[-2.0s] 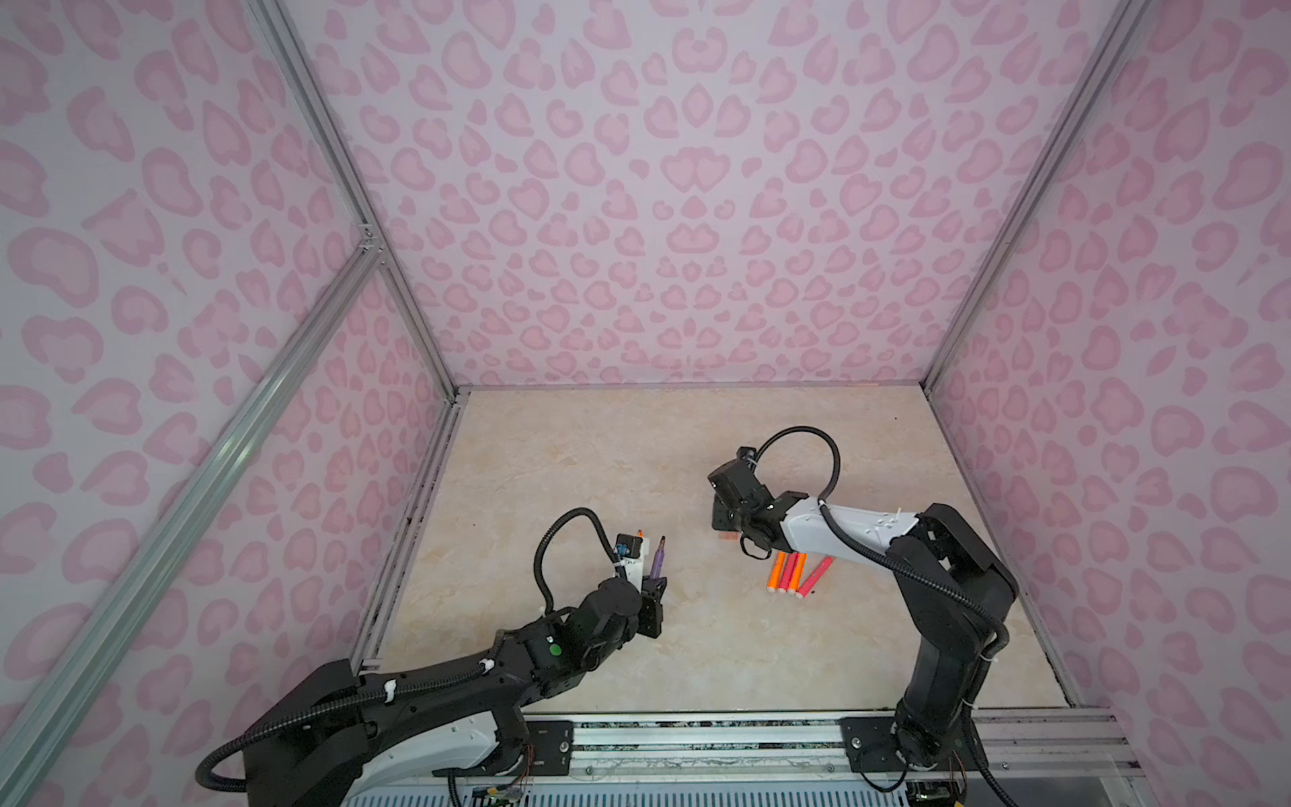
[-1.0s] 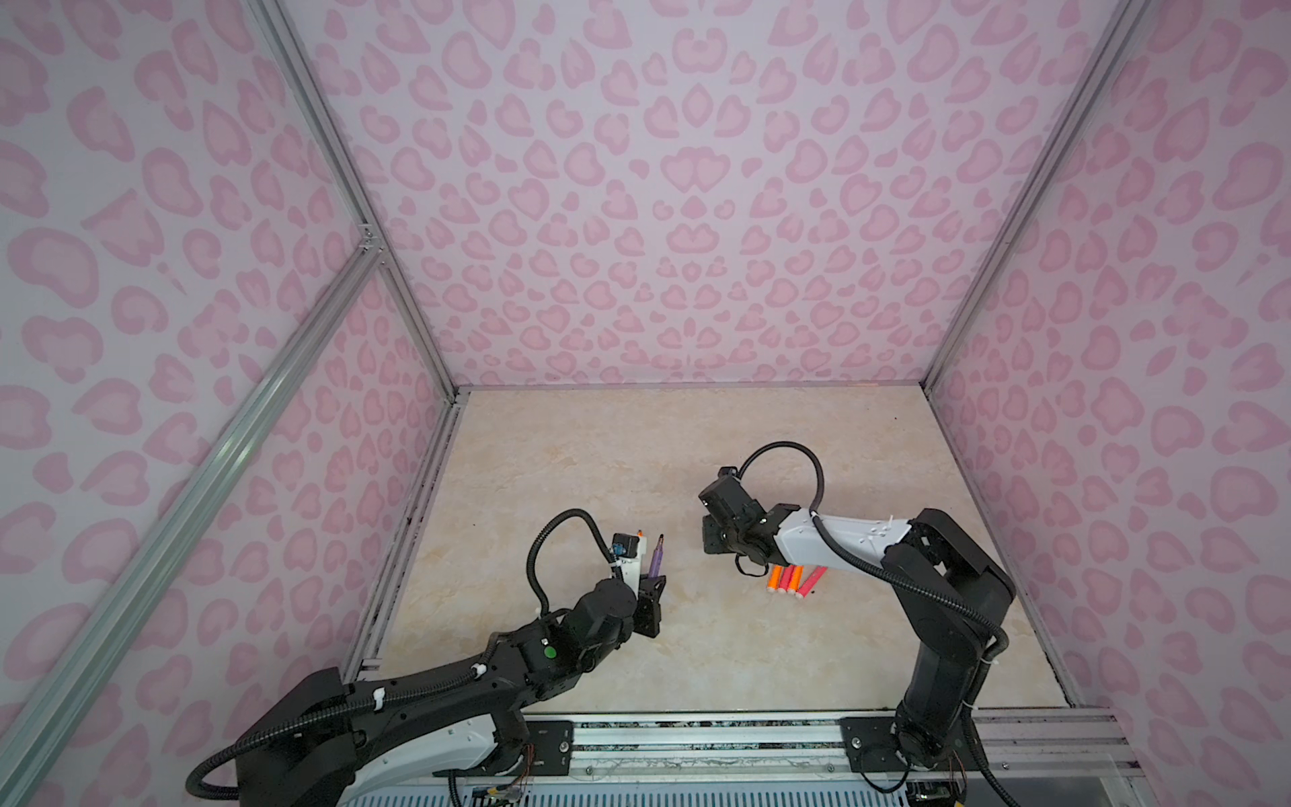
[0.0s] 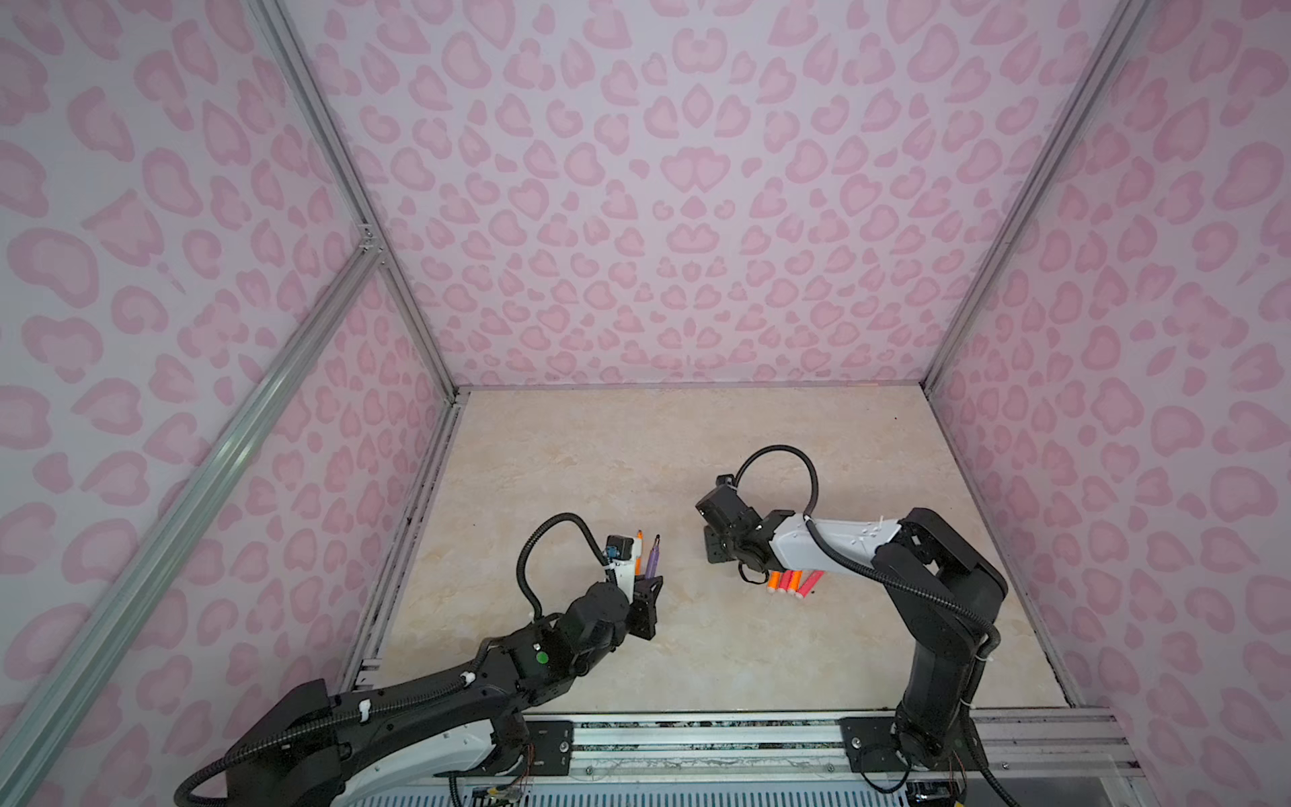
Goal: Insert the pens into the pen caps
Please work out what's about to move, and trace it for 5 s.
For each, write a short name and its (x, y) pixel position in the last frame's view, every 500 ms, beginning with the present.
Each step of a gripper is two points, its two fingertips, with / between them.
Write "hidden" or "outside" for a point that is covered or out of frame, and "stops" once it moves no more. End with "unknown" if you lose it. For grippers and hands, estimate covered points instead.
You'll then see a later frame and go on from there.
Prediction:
purple pen: (652, 565) (650, 565) (652, 566) (661, 563) (679, 554) (697, 544) (709, 540) (712, 543) (715, 546) stops
translucent purple pen cap: hidden hidden hidden hidden hidden (738, 494) (732, 500) (730, 506) (729, 511) (733, 519) (733, 524)
robot's left gripper: (655, 578)/(662, 580) (653, 578)/(660, 580) (652, 579)/(659, 581) (664, 577)/(671, 579) (689, 564)/(695, 567) (709, 556)/(715, 559) (718, 554)/(723, 558) (722, 556)/(728, 559) stops
robot's right gripper: (715, 538)/(733, 536) (712, 533)/(723, 531) (720, 536)/(727, 535) (731, 511)/(737, 511) (732, 478)/(736, 479) (743, 477)/(745, 479) (735, 475)/(737, 477) (731, 483)/(733, 485) (728, 497)/(730, 498) (734, 502)/(736, 502) (732, 507)/(733, 506)

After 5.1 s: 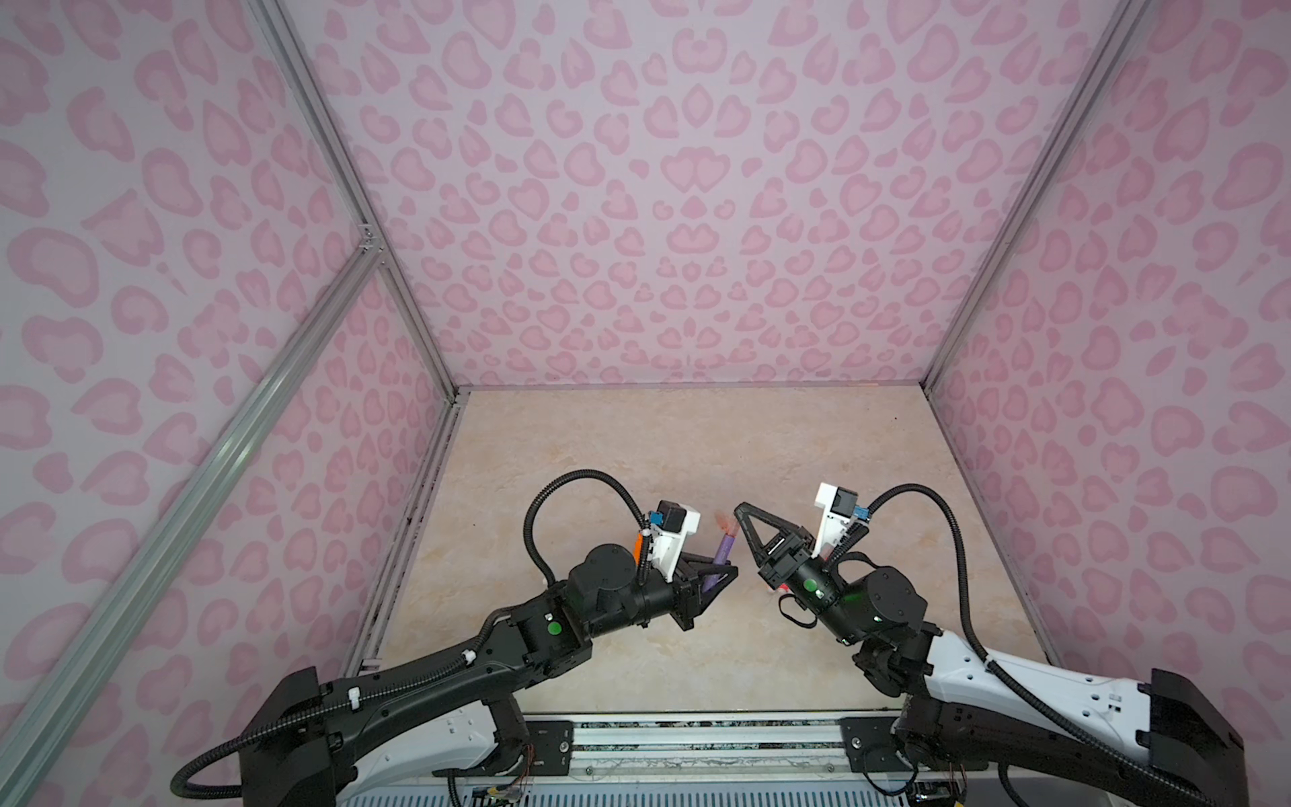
purple pen: (720, 555) (722, 543) (725, 542) (727, 541) (719, 543) (709, 541) (704, 538) (706, 541) (715, 536) (752, 534) (766, 543)
translucent purple pen cap: (732, 525) (734, 510) (737, 511) (739, 512) (734, 516) (727, 516) (723, 513) (726, 515) (734, 509) (772, 504) hidden
robot's left gripper: (730, 564)/(735, 568) (730, 557)/(736, 562) (736, 559)/(742, 564) (735, 553)/(741, 558) (726, 544)/(731, 549) (714, 550)/(719, 555) (708, 539)/(714, 545) (715, 529)/(721, 534) (724, 541)/(730, 547) (679, 534)/(711, 555) (614, 546)/(652, 552)
robot's right gripper: (737, 509)/(739, 508) (769, 489)/(778, 486) (734, 484)/(743, 483) (727, 487)/(729, 487) (718, 484)/(721, 483) (712, 493)/(714, 492) (707, 485)/(710, 485) (703, 502)/(710, 501) (701, 509)/(705, 508) (743, 492)/(747, 493) (772, 514)/(776, 516)

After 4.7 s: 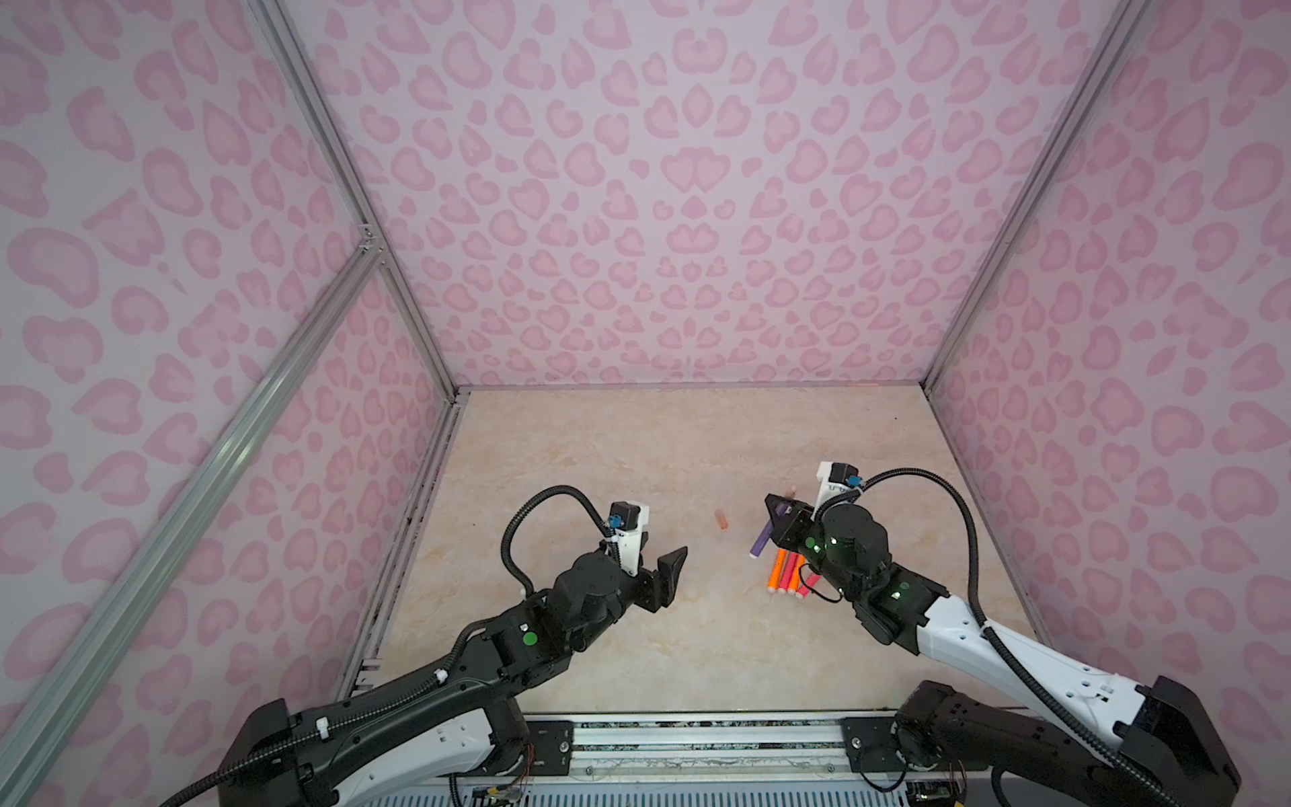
purple pen: (767, 533) (766, 549) (765, 566) (766, 572) (767, 570) (769, 569) (769, 569) (769, 569) (769, 569) hidden hidden
orange pen: hidden hidden (637, 555) (637, 555) (637, 555) (637, 555) hidden hidden hidden (673, 535) (680, 541)
robot's left gripper: (649, 535)/(685, 549) (609, 554)/(648, 559) (608, 561)/(647, 566) (610, 564)/(648, 569) (610, 565)/(649, 570) (613, 571)/(647, 573) (625, 571)/(646, 574) (633, 570)/(640, 570) (650, 557)/(656, 557) (668, 547)/(674, 549) (675, 551)/(680, 553)
robot's right gripper: (768, 498)/(772, 500) (767, 518)/(772, 521) (760, 540)/(765, 543) (768, 546)/(774, 549) (772, 537)/(784, 542) (759, 519)/(773, 522) (763, 523)/(778, 526) (765, 526)/(778, 529) (725, 528)/(743, 534) (677, 511)/(691, 516) (668, 512)/(678, 516)

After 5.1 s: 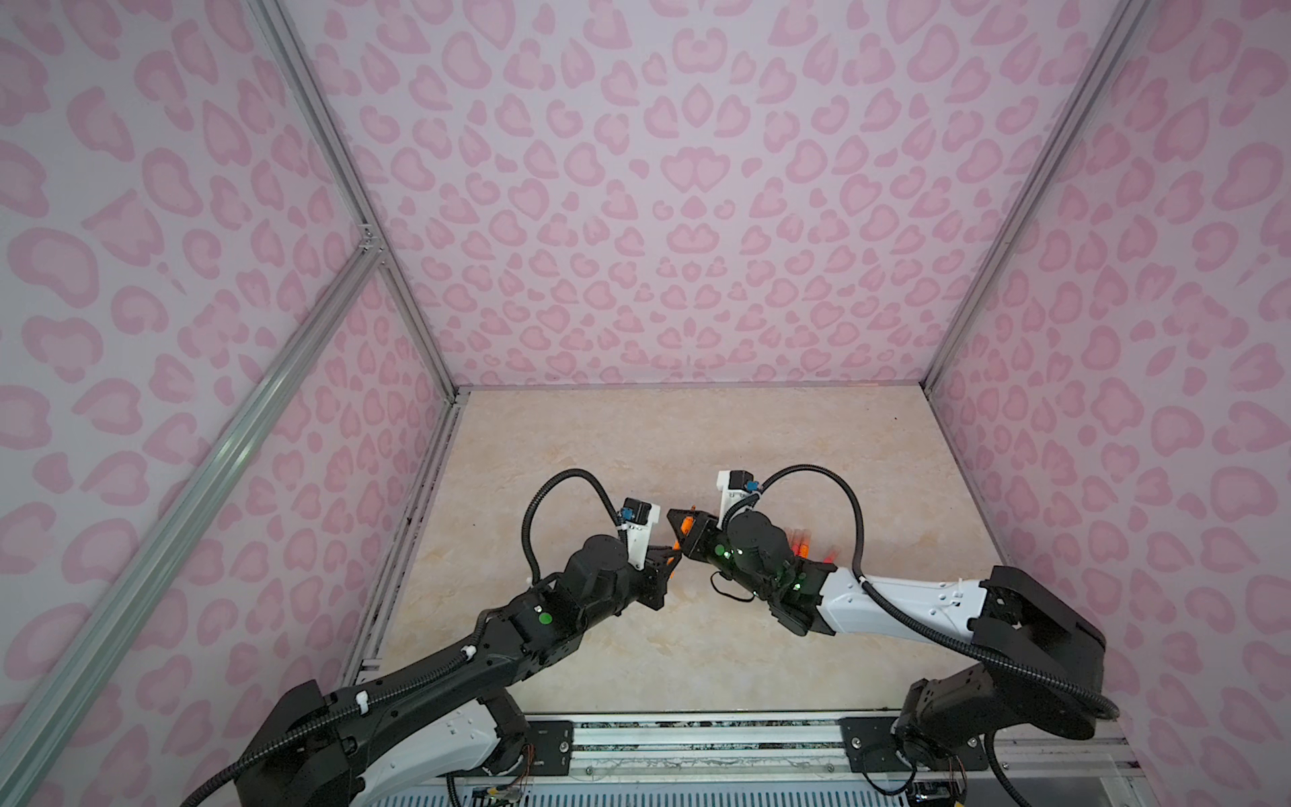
orange pen: (680, 541) (679, 542) (676, 544) (674, 544) (652, 545) (631, 549) (631, 552) (631, 553) (632, 553) (638, 553) (661, 560)
robot's left gripper: (675, 552)/(680, 554) (674, 554)/(679, 556) (668, 552)/(686, 559) (676, 552)/(684, 556) (660, 550)/(666, 552) (632, 563)/(639, 563) (634, 566)/(641, 567) (636, 565)/(642, 566) (637, 564)/(644, 565) (639, 565)/(646, 566) (668, 571)/(674, 573)
robot's right gripper: (669, 512)/(676, 514) (672, 509)/(675, 510) (666, 514)/(669, 515) (662, 517)/(665, 518) (686, 502)/(699, 507) (719, 478)/(738, 481) (713, 505)/(730, 504) (716, 512)/(727, 511) (716, 517)/(727, 516) (719, 517)/(725, 517) (725, 503)/(730, 504)

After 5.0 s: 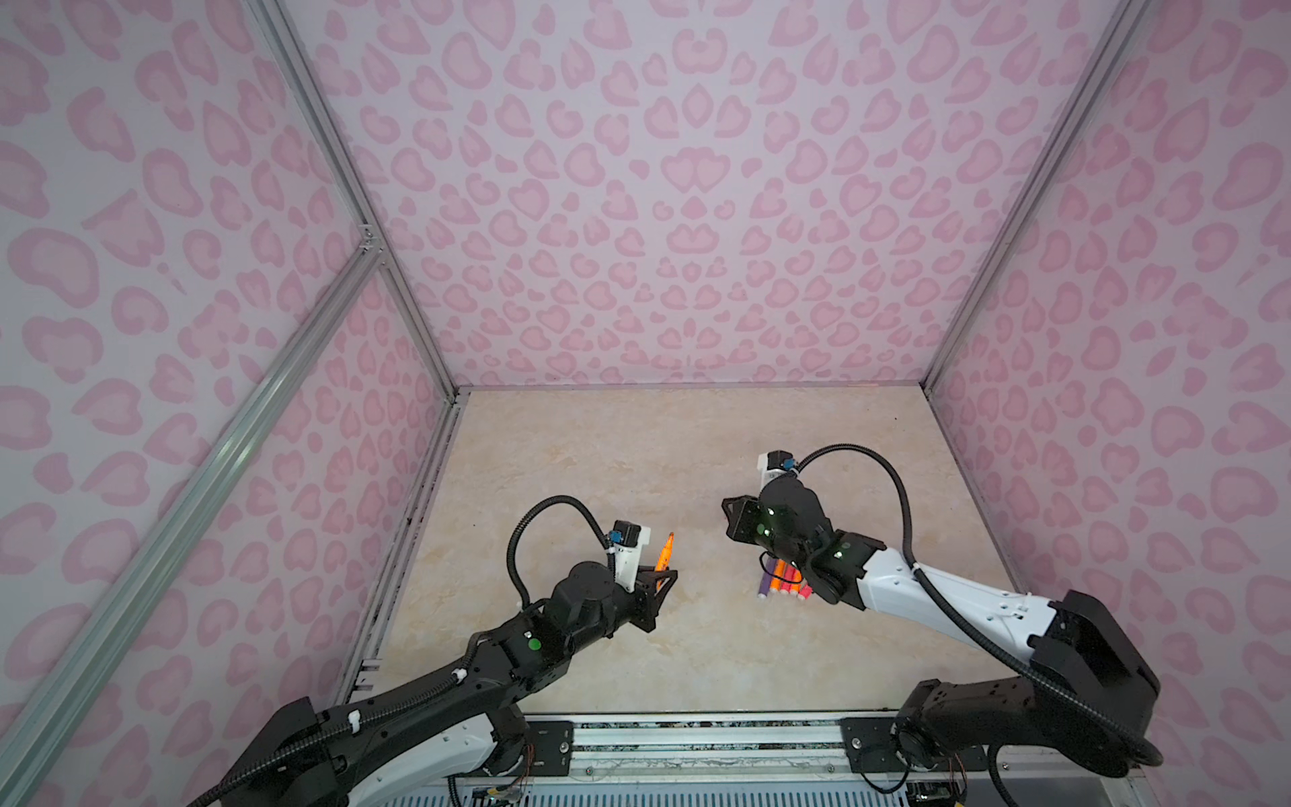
orange pen: (664, 561) (679, 566) (677, 563) (676, 561) (682, 558) (678, 543) stops
robot's left gripper: (671, 572)/(677, 574) (690, 574)/(695, 577) (687, 570)/(693, 574) (687, 566)/(693, 570) (692, 556)/(698, 559) (695, 556)/(701, 559) (691, 549)/(697, 552) stops
robot's right gripper: (724, 502)/(728, 504) (697, 501)/(701, 502) (689, 507)/(692, 508) (685, 515)/(688, 516) (689, 518)/(692, 519) (695, 519)/(699, 520) (729, 480)/(748, 483) (687, 482)/(703, 482) (679, 493)/(683, 493) stops

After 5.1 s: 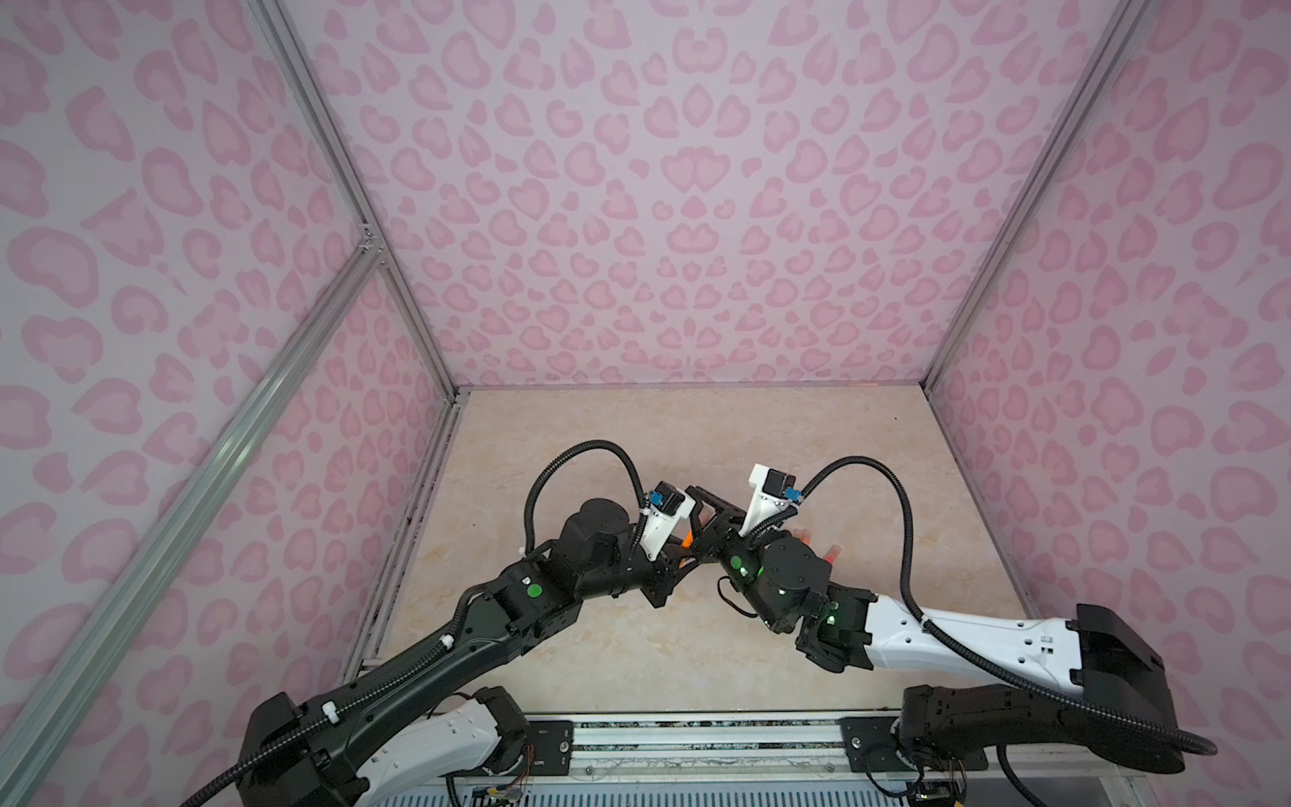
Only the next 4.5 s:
orange pen: (684, 543) (678, 553) (683, 555) (682, 546) (695, 539) (740, 543) (740, 585) (746, 589) (723, 578) (712, 573)
robot's left gripper: (697, 544)/(702, 549) (683, 547)/(689, 553) (702, 561)/(707, 567) (697, 546)/(703, 550) (694, 543)/(700, 547) (669, 533)/(710, 556) (632, 525)/(677, 534) (619, 527)/(665, 534) (596, 522)/(647, 527) (477, 530)/(529, 506)
robot's right gripper: (684, 497)/(688, 497) (677, 509)/(682, 510) (686, 515)/(691, 516) (672, 523)/(679, 523) (673, 514)/(678, 513) (744, 504)/(751, 506) (738, 550)/(744, 552) (744, 554)/(753, 558) (759, 520)/(782, 528) (899, 495)/(950, 523)

